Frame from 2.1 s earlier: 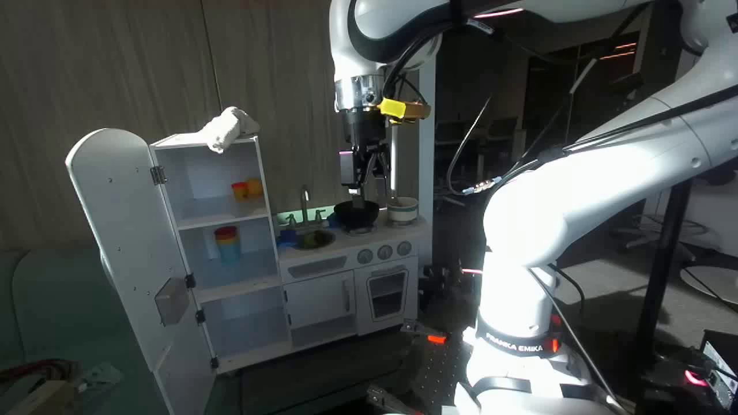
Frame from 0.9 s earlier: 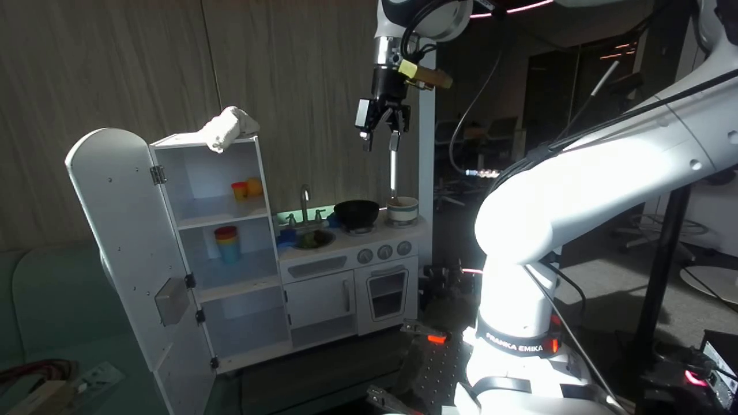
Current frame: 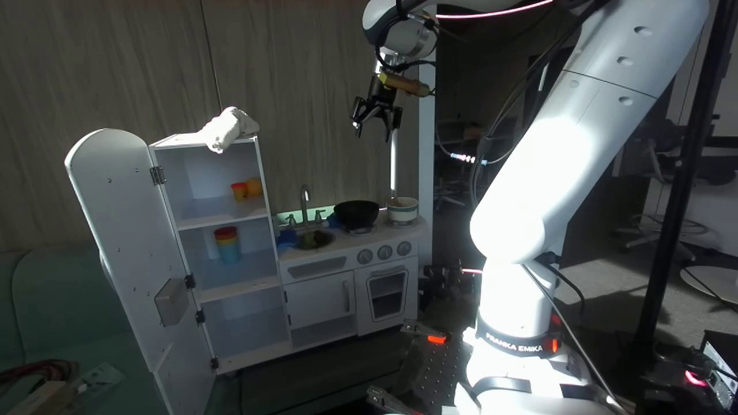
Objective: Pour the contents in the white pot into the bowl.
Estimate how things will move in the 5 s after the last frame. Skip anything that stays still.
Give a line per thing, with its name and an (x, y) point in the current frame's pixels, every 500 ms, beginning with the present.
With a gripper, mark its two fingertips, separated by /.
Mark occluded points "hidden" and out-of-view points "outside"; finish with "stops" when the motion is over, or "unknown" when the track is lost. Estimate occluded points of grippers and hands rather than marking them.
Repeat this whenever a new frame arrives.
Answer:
gripper: (385, 142)/(359, 138) (383, 144)/(357, 140) (383, 144)/(357, 140) (414, 151)/(388, 147) (429, 170)/(405, 162) (434, 184)/(412, 178) (433, 194)/(411, 189) (429, 200)/(407, 195) (433, 208)/(411, 204) (428, 214)/(418, 213) (418, 213)/(416, 213)

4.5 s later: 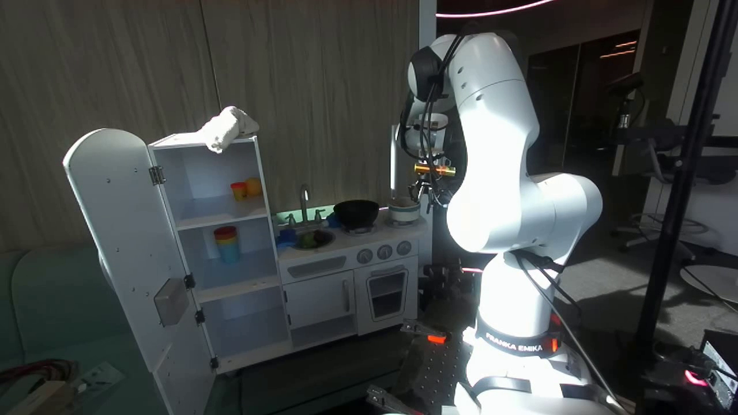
white pot with teal handles: (405, 210) (404, 203) (402, 197) (392, 188) (382, 180) (372, 175) (363, 183) (358, 186) (364, 182) (368, 175) (356, 173)
gripper: (429, 214)/(418, 213) (418, 214)/(416, 214) (420, 201)/(418, 201) (414, 185)/(413, 185) (397, 169)/(396, 169) (389, 168)/(388, 168) (378, 175)/(377, 175) (368, 175)/(367, 175) (365, 166)/(364, 167) (372, 154)/(371, 155) (373, 157)/(372, 157)

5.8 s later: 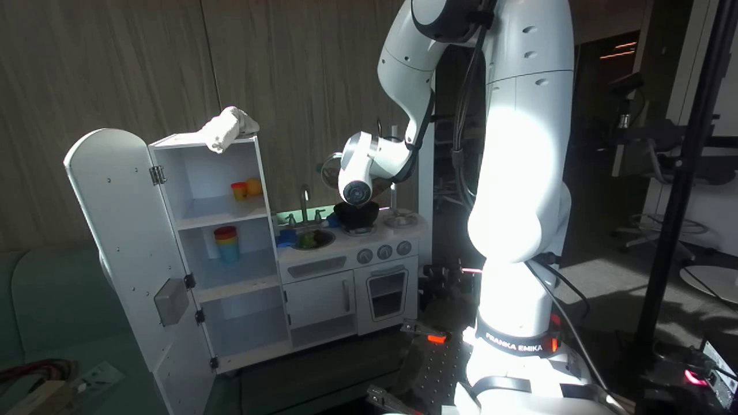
white pot with teal handles: (338, 171) (331, 166) (356, 158) (366, 165) (373, 174) (382, 165) (400, 176) (403, 176) (401, 168) (399, 162) (403, 173)
gripper: (351, 160)/(350, 161) (341, 155)/(340, 155) (373, 148)/(372, 149) (374, 149)/(373, 150) (385, 166)/(385, 167) (398, 160)/(396, 161) (420, 174)/(419, 174) (420, 214)/(418, 214) (418, 208)/(416, 208) (419, 170)/(418, 170) (422, 180)/(421, 180)

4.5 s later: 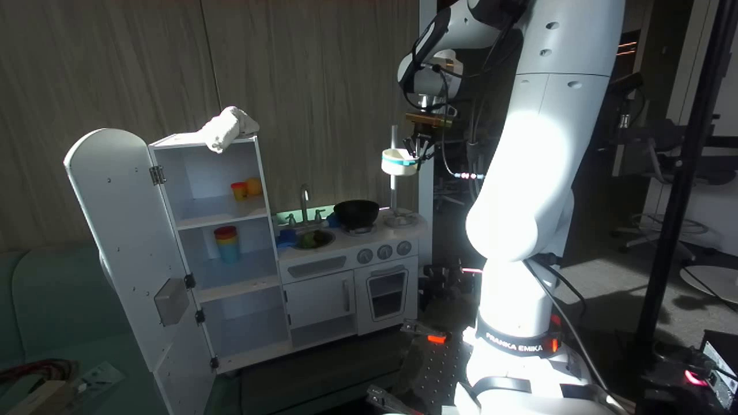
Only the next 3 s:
white pot with teal handles: (399, 161) (403, 173) (406, 184) (403, 195) (400, 205) stops
gripper: (419, 171)/(417, 170) (422, 179)/(421, 178) (424, 191)/(422, 191) (419, 201)/(418, 201) (417, 210)/(416, 210) (423, 209)/(412, 209) (426, 187)/(403, 186)

